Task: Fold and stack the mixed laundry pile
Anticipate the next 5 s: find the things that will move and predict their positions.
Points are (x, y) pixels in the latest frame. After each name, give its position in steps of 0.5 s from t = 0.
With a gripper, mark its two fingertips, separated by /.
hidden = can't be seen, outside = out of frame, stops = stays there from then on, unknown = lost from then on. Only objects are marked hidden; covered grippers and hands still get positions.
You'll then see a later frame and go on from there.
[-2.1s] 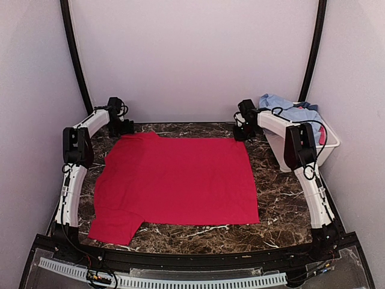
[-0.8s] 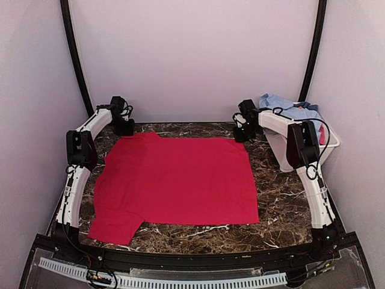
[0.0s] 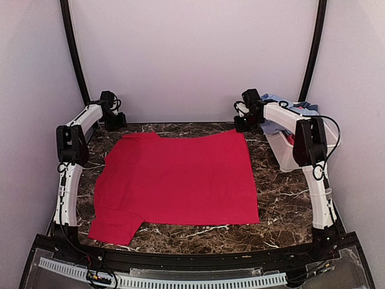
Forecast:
red t-shirt: (173, 182) (173, 182) (173, 182) (172, 181) (171, 185) (171, 189) stops
robot's left gripper: (119, 130)/(128, 127) (122, 137)/(131, 134) (128, 136)/(128, 136) (124, 126)/(125, 126) (117, 138)/(117, 138) (111, 154)/(111, 154) (109, 160)/(109, 160) (99, 147)/(111, 145) (115, 145)/(127, 143) (128, 151)/(133, 150) (131, 158)/(132, 158)
robot's right gripper: (237, 129)/(238, 129) (237, 129)/(238, 129) (237, 129)/(238, 129) (239, 127)/(240, 127) (243, 135)/(243, 135) (242, 150)/(243, 150) (244, 157)/(245, 157) (243, 153)/(254, 150) (233, 154)/(242, 152) (232, 164)/(241, 162) (235, 170)/(243, 168)

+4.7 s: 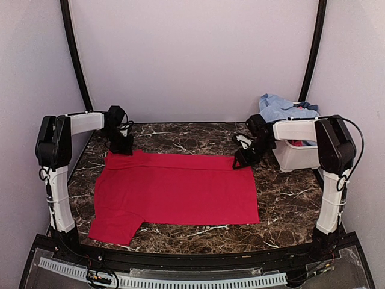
red t-shirt: (171, 191) (171, 192) (171, 192) (171, 193) (171, 192) (171, 192) (171, 192) (173, 188) (174, 185) (174, 183) (174, 181)
robot's left gripper: (132, 154)/(132, 154) (128, 161)/(129, 161) (128, 177)/(134, 179) (129, 155)/(141, 157) (150, 154)/(162, 155) (162, 163)/(170, 164) (159, 177)/(167, 179) (126, 153)/(137, 150) (131, 162)/(141, 158) (135, 147)/(147, 143) (121, 153)/(136, 148)
robot's right gripper: (233, 168)/(242, 166) (237, 166)/(245, 164) (236, 154)/(245, 152) (230, 155)/(237, 153) (231, 167)/(237, 166) (237, 172)/(242, 170) (234, 162)/(241, 160) (233, 166)/(240, 165) (233, 156)/(240, 155) (236, 144)/(248, 141) (231, 185)/(242, 177)

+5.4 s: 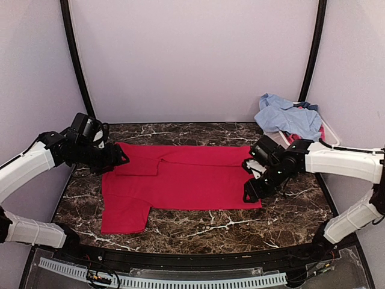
red t-shirt: (174, 181) (174, 181) (174, 181) (174, 181) (174, 181) (174, 181) (169, 180) (165, 179) stops
robot's left gripper: (115, 168)/(129, 161) (113, 172)/(128, 164) (113, 176)/(127, 167) (107, 181)/(122, 171) (114, 175)/(125, 168) (130, 152)/(137, 146) (114, 151)/(121, 146) (110, 139)/(119, 132) (102, 139)/(112, 129) (99, 175)/(109, 164) (91, 201)/(101, 192)
robot's right gripper: (244, 200)/(257, 196) (248, 212)/(259, 207) (241, 207)/(251, 201) (240, 212)/(248, 207) (239, 212)/(248, 206) (235, 211)/(246, 204) (228, 208)/(241, 200) (234, 205)/(242, 196) (234, 208)/(240, 200) (237, 205)/(237, 204) (238, 204)/(238, 204)

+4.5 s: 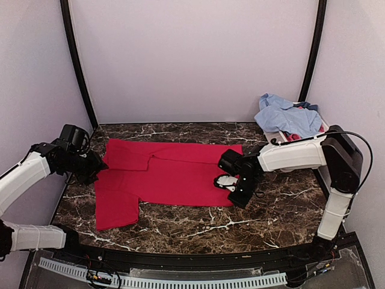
red t-shirt: (164, 178) (164, 178) (164, 178) (164, 178) (164, 177) (163, 175) (164, 172) (167, 167) (170, 162) stops
robot's left gripper: (98, 177)/(107, 167) (92, 202)/(101, 192) (92, 209)/(99, 201) (97, 202)/(98, 201) (99, 199)/(99, 199) (96, 187)/(96, 187) (98, 173)/(99, 173) (108, 161)/(108, 161) (113, 147)/(113, 147) (116, 148)/(116, 148) (114, 146)/(117, 143)
robot's right gripper: (237, 205)/(237, 204) (238, 204)/(238, 204) (237, 204)/(238, 204) (238, 204)/(238, 204) (238, 201)/(238, 201) (242, 191)/(242, 191) (242, 182)/(242, 182) (241, 172)/(241, 171) (240, 160)/(240, 160) (240, 160)/(241, 160) (238, 158)/(247, 150)

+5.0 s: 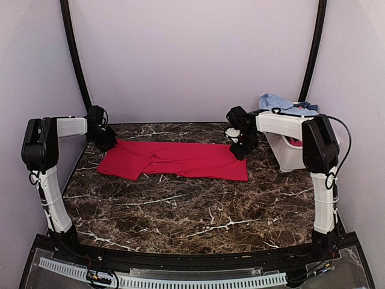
robot's left gripper: (114, 146)/(117, 143) (93, 148)/(105, 137) (91, 163)/(100, 157) (94, 169)/(105, 164) (98, 171)/(105, 166) (95, 169)/(104, 165) (99, 166)/(105, 163) (99, 168)/(102, 167) (98, 168)/(99, 168) (91, 168)/(91, 168) (81, 172)/(93, 169)
robot's right gripper: (238, 158)/(247, 150) (241, 158)/(253, 153) (240, 174)/(251, 171) (241, 174)/(250, 172) (242, 177)/(246, 176) (244, 177)/(245, 177) (244, 177)/(245, 177) (245, 177)/(245, 177) (246, 177)/(247, 176) (252, 178)/(252, 177) (253, 184)/(260, 182)

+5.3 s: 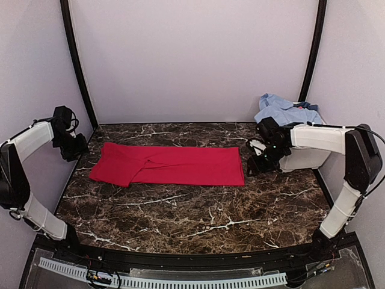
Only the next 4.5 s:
robot's left gripper: (79, 158)/(90, 152) (99, 176)/(106, 169) (105, 187)/(111, 179) (108, 181)/(112, 175) (110, 175)/(110, 174) (111, 160)/(111, 159) (122, 150)/(122, 149) (117, 155)/(121, 149) (107, 147)/(114, 139) (113, 166)/(121, 160)
robot's right gripper: (247, 175)/(259, 172) (231, 172)/(242, 168) (231, 173)/(243, 169) (232, 173)/(243, 169) (232, 175)/(243, 171) (232, 175)/(243, 171) (232, 175)/(243, 171) (232, 171)/(243, 166) (220, 166)/(230, 162) (223, 177)/(232, 174)

